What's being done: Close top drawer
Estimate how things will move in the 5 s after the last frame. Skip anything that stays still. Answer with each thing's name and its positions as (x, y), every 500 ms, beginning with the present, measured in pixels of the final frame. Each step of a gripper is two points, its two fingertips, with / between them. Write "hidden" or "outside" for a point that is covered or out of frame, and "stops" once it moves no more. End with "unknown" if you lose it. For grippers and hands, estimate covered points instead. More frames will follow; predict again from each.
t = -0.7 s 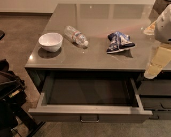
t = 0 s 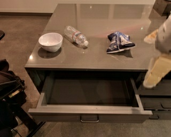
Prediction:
gray drawer with metal handle: (90, 97) (90, 97) (90, 97) (90, 97) (90, 97) (90, 97) (90, 97) (90, 97) (90, 95) (90, 93) (90, 90)
robot gripper: (145, 40)/(147, 86) (146, 48)/(148, 95) (151, 62)/(149, 113) (144, 84)/(139, 125) (139, 98)/(136, 120) (136, 108)/(135, 114) (131, 117)/(130, 121) (121, 117)/(120, 120) (116, 114)/(115, 116) (111, 110)/(110, 112) (105, 105)/(104, 107)

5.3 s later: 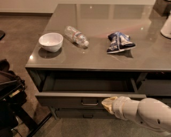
gray drawer with metal handle: (90, 89) (90, 87) (90, 87) (90, 85) (89, 84) (90, 83) stops
robot gripper: (103, 101)/(102, 103) (100, 96)/(99, 98) (102, 94)/(101, 96) (97, 92)/(96, 94) (93, 89)/(92, 91) (90, 87)/(89, 89) (89, 86)/(88, 88) (89, 85)/(88, 87) (91, 84)/(90, 86) (94, 83)/(89, 90) (105, 82)/(89, 101)

